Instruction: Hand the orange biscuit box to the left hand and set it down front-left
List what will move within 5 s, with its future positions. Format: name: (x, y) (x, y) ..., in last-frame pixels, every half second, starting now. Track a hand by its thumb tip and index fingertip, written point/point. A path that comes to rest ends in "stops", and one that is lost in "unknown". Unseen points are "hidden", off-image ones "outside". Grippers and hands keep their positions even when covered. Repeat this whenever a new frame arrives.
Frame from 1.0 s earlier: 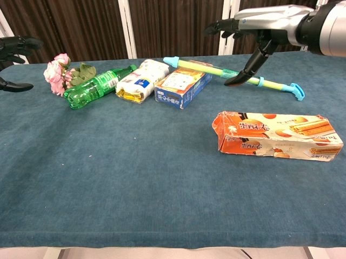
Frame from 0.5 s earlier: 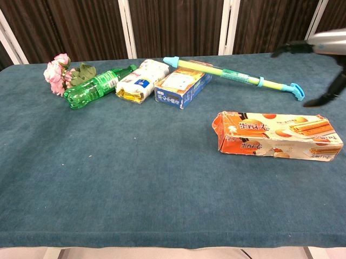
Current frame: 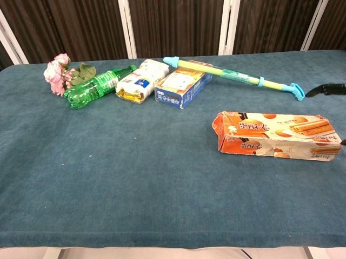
orange biscuit box: (277, 135) (277, 135) (256, 114) (184, 81) (121, 74) (81, 72) (72, 71) (59, 69) (36, 106) (22, 148) (22, 149)
left robot hand: outside outside outside (5, 114)/(26, 53) (29, 108)/(55, 41) (44, 105)/(67, 39) (42, 98)/(55, 42) (34, 93)/(43, 45) (8, 126)/(24, 85) (0, 166)/(14, 124) (0, 162)/(11, 106)
right robot hand: (341, 144)/(305, 96) (315, 153)/(287, 113) (292, 129)/(273, 91) (230, 92)/(207, 47) (166, 82)/(145, 36) (128, 83)/(108, 36) (119, 82)/(102, 34) (143, 68)/(123, 12) (243, 45)/(231, 0) (327, 29)/(322, 0) outside

